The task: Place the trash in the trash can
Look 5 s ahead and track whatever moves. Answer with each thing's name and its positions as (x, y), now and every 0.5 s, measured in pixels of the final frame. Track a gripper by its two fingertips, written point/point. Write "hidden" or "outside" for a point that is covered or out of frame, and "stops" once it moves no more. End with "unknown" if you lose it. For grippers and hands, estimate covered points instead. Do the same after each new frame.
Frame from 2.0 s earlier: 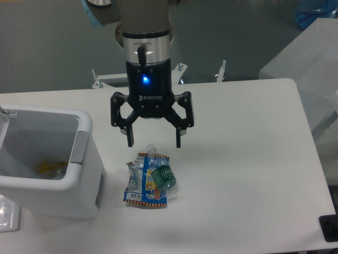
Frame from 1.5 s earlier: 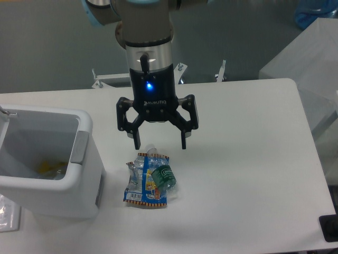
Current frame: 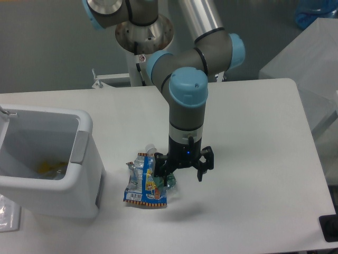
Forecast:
clear plastic bottle with green label: (162, 174) (162, 174) (162, 174) (162, 174) (162, 174) (162, 174) (163, 174) (165, 175) (165, 175) (167, 174) (172, 175)
gripper: (198, 180)/(166, 184) (191, 184)/(161, 188) (189, 186)/(159, 190) (187, 188)/(158, 192) (183, 187)/(154, 191) (183, 189)/(155, 193) (179, 188)/(156, 192) (178, 189)/(158, 192) (178, 189)/(158, 192) (179, 188)/(159, 191) (187, 187)/(165, 191)

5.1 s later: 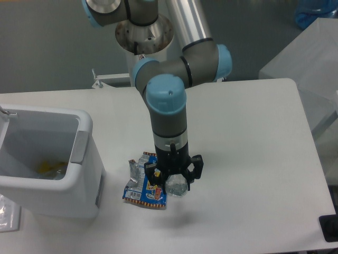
clear plastic bottle with green label: (173, 175) (181, 171) (166, 151) (89, 121) (52, 131) (53, 162) (62, 162) stops
gripper: (189, 188)/(166, 191) (196, 186)/(171, 189) (190, 167)/(157, 165) (98, 133)/(61, 122) (51, 135)/(17, 122) (46, 138)/(5, 121) (94, 140)/(47, 125) (180, 146)/(143, 145) (178, 161)/(147, 157) (162, 168)/(135, 159) (152, 173)/(126, 162)

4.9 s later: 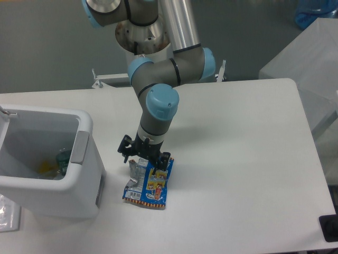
blue snack wrapper: (149, 180) (149, 180) (149, 180) (148, 181) (160, 180) (168, 194) (175, 192) (160, 151) (107, 111) (70, 101) (61, 113)
gripper: (152, 173)/(126, 162) (146, 174)/(121, 163) (141, 176)/(126, 169) (137, 175)/(130, 172) (145, 176)/(143, 175) (164, 176)/(162, 175) (173, 164)/(170, 164) (139, 117)/(135, 116) (83, 75)/(79, 73) (29, 39)/(24, 37) (19, 68)/(15, 66)

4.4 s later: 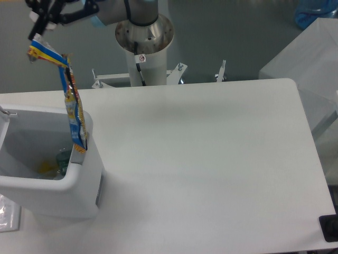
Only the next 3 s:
blue snack wrapper: (71, 99) (62, 111) (53, 123) (51, 135) (52, 146) (46, 156) (45, 156)
gripper: (34, 41)/(29, 38) (22, 67)/(17, 64) (16, 79)/(11, 77) (20, 98)/(15, 95) (31, 118)/(25, 115) (57, 134)/(12, 111) (104, 156)/(59, 131)

